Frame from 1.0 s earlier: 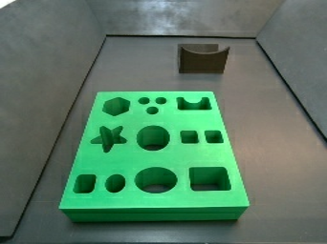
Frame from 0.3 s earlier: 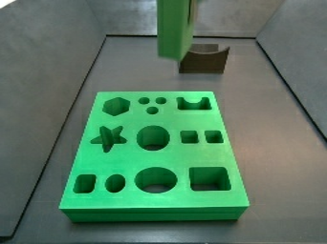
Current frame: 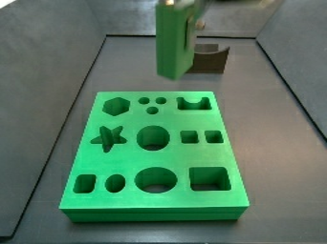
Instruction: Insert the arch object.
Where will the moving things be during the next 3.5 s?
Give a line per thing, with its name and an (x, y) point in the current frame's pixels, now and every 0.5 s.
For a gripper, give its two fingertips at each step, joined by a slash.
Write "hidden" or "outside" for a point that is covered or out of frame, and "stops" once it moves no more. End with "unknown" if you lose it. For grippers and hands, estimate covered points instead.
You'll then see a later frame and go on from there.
green arch block: (175, 40) (182, 63) (186, 74) (190, 76) (198, 77) (207, 79) (203, 78) (193, 83)
robot gripper: (190, 47)/(169, 41) (193, 76)/(176, 67) (195, 89)/(182, 79) (196, 92)/(188, 81) (201, 94)/(199, 82) (212, 95)/(208, 83) (207, 94)/(203, 82) (196, 99)/(194, 87)

